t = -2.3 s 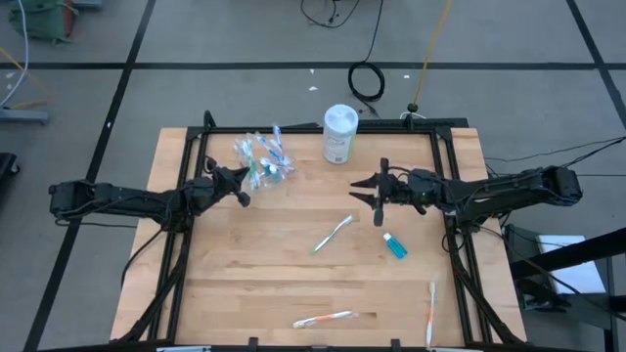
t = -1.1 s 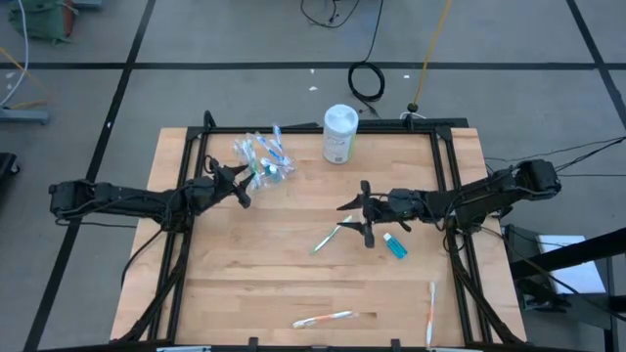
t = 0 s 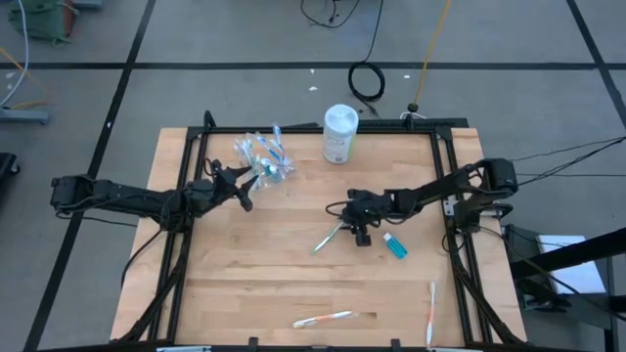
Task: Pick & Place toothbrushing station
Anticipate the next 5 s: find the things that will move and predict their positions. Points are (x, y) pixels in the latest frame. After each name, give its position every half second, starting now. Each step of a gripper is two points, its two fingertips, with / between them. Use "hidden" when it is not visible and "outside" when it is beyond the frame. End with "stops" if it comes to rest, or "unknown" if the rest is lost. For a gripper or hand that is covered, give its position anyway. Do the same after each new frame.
green and white wrapped toothbrush: (332, 235) (327, 232) (320, 236) (307, 245) (303, 240) (303, 231) (302, 228) (301, 228) (302, 228) (304, 221) (305, 191)
robot's left gripper: (253, 168)/(259, 176) (253, 168)/(259, 176) (259, 178)/(263, 188) (275, 198)/(276, 209) (298, 217)/(300, 226) (304, 224)/(306, 233) (305, 219)/(307, 228) (307, 222)/(308, 227) (307, 224)/(307, 225) (307, 222)/(308, 222) (304, 187)/(305, 188)
robot's right gripper: (339, 228)/(338, 220) (338, 226)/(338, 225) (331, 228)/(331, 227) (316, 235)/(316, 234) (314, 228)/(313, 227) (314, 221)/(313, 220) (311, 220)/(311, 219) (311, 220)/(311, 219) (311, 221)/(311, 220) (310, 228)/(308, 223) (322, 217)/(322, 212)

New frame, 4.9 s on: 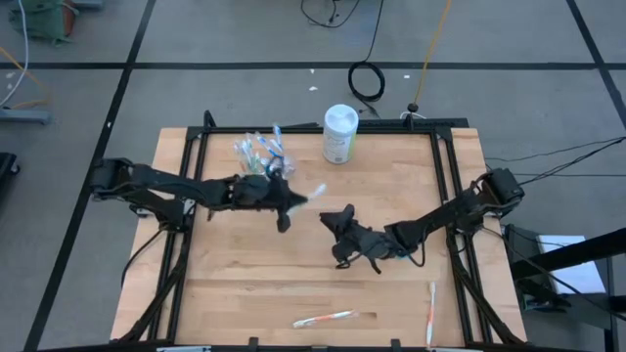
green and white wrapped toothbrush: (306, 199) (299, 155) (297, 148) (290, 139) (292, 150) (284, 152) (280, 154) (282, 156) (287, 159) stops
robot's left gripper: (307, 202)/(307, 202) (300, 153)/(300, 153) (299, 144)/(299, 144) (291, 135)/(291, 135) (295, 143)/(295, 144) (285, 147)/(285, 147) (281, 152)/(281, 152) (279, 152)/(279, 152) (288, 159)/(289, 160) stops

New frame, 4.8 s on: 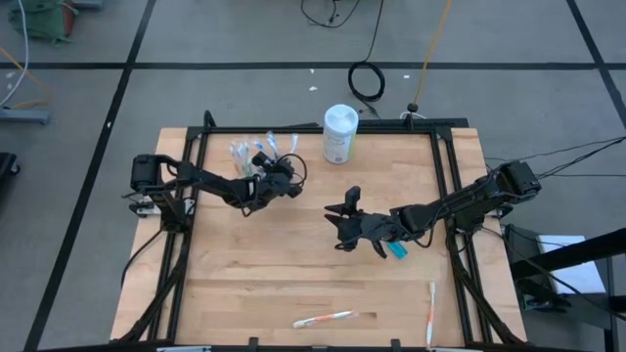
green and white wrapped toothbrush: (289, 159) (288, 158) (286, 157) (283, 156) stops
robot's left gripper: (287, 159)/(290, 161) (288, 155)/(295, 162) (292, 144)/(300, 150) (291, 147)/(296, 151) (298, 151)/(299, 152) (284, 159)/(285, 160) (282, 158)/(284, 161) (269, 144)/(275, 150) (268, 141)/(273, 146) (270, 144)/(275, 151) (281, 192)/(282, 200)

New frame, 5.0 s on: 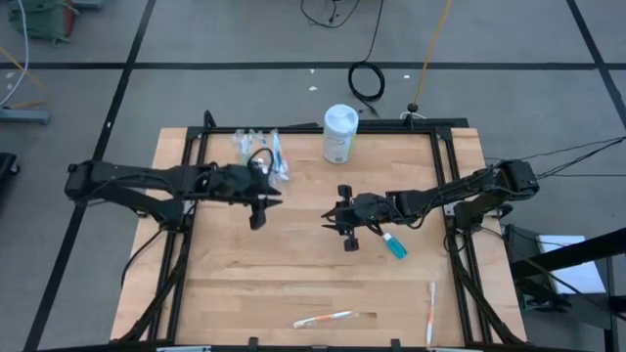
orange and white wrapped toothbrush: (430, 314) (430, 314) (430, 314) (430, 314) (430, 314) (435, 314) (434, 315) (402, 303) (363, 266) (341, 224) (328, 205)
robot's left gripper: (281, 192)/(282, 200) (285, 214)/(286, 222) (286, 217)/(287, 224) (286, 215)/(288, 222) (286, 213)/(287, 221) (286, 213)/(287, 221) (287, 213)/(287, 221) (287, 210)/(288, 218) (287, 210)/(288, 218) (273, 198)/(274, 206) (259, 184)/(261, 192)
robot's right gripper: (322, 224)/(321, 217) (326, 231)/(326, 223) (366, 260)/(367, 254) (405, 286)/(410, 283) (426, 295)/(433, 293) (430, 291)/(436, 289) (430, 294)/(431, 293) (392, 290)/(392, 290) (349, 258)/(349, 258) (333, 211)/(333, 211) (320, 192)/(320, 192)

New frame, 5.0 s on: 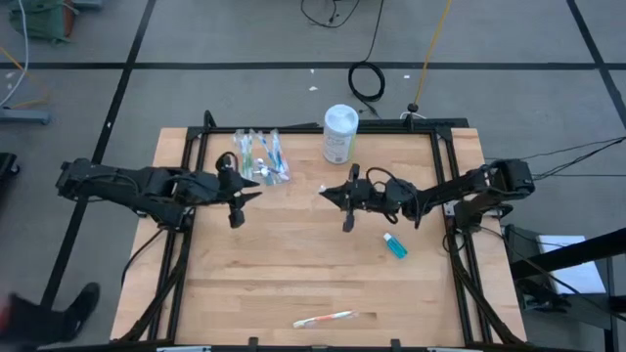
orange and white wrapped toothbrush: (328, 205) (295, 179) (291, 173) (287, 169) (283, 166) stops
orange and white wrapped toothbrush: (325, 318) (325, 318) (325, 318) (325, 318) (325, 318) (325, 318) (325, 318) (325, 318) (324, 318) (320, 307) (304, 256)
robot's right gripper: (320, 192)/(320, 192) (289, 162)/(289, 162) (288, 149)/(288, 149) (288, 153)/(290, 150) (295, 168)/(299, 160) (314, 240)/(314, 232) (338, 301)/(335, 292) (341, 317)/(337, 308) (339, 322)/(335, 313) (333, 310)/(333, 309) (316, 258)/(316, 258)

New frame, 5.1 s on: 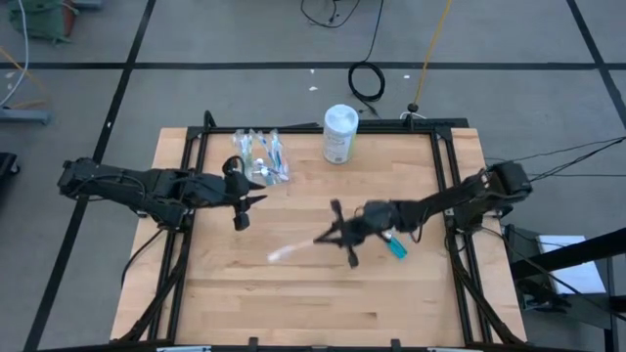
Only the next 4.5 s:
orange and white wrapped toothbrush: (300, 245) (299, 207) (302, 191) (302, 175) (297, 192) (296, 198) stops
robot's left gripper: (265, 187)/(267, 195) (274, 177)/(276, 186) (258, 192)/(259, 201) (258, 186)/(260, 195) (266, 192)/(268, 200) (285, 191)/(287, 200) (287, 194)/(288, 204) (289, 194)/(289, 204) (290, 194)/(290, 204) (304, 194)/(304, 204)
robot's right gripper: (314, 243)/(314, 243) (315, 206)/(315, 206) (318, 193)/(318, 193) (319, 180)/(319, 180) (314, 195)/(314, 195) (314, 199)/(314, 199) stops

